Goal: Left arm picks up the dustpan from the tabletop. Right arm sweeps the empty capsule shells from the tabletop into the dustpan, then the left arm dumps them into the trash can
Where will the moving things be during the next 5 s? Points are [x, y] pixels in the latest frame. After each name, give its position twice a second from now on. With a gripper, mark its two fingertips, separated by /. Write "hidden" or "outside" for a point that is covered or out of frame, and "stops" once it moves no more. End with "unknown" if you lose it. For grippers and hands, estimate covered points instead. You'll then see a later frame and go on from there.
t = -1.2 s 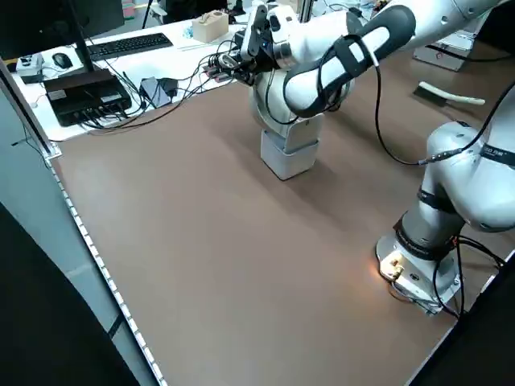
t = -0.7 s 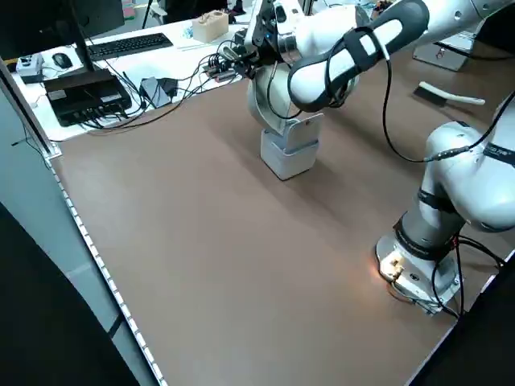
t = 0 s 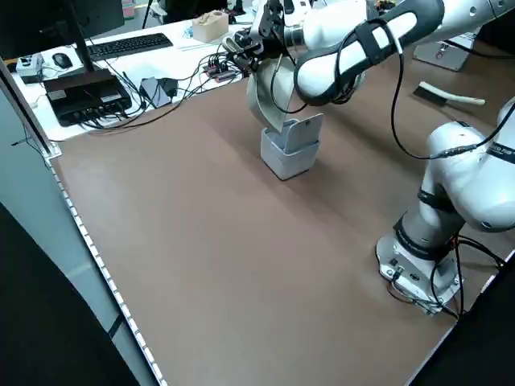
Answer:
pale green dustpan: [266, 87] [266, 92] [266, 97] [258, 89] [251, 80] [240, 82] [230, 83] [221, 86] [219, 94] [216, 103] [214, 112]
robot gripper: [228, 47]/[233, 52] [226, 53]/[231, 58] [224, 59]/[229, 64] [212, 58]/[218, 58] [200, 58]/[206, 51] [189, 70]/[194, 63] [179, 83]/[182, 74] [170, 94]/[172, 85] [170, 104]/[172, 95] [170, 114]/[172, 105] [169, 123]/[172, 115]

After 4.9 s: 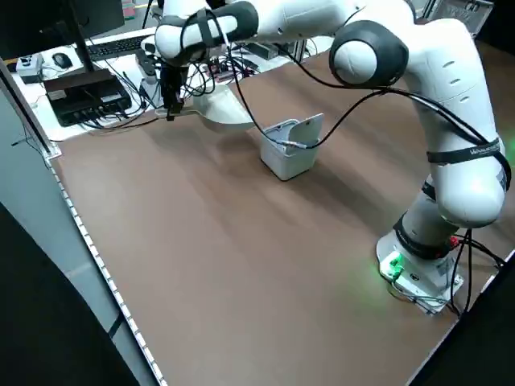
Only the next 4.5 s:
pale green dustpan: [215, 109] [211, 120] [208, 132] [207, 137] stops
robot gripper: [170, 121]/[172, 112] [167, 131]/[170, 122] [164, 142]/[167, 133] [164, 146]/[166, 137] [179, 113]/[184, 103] [200, 70]/[207, 60] [212, 45]/[220, 35] outside outside outside

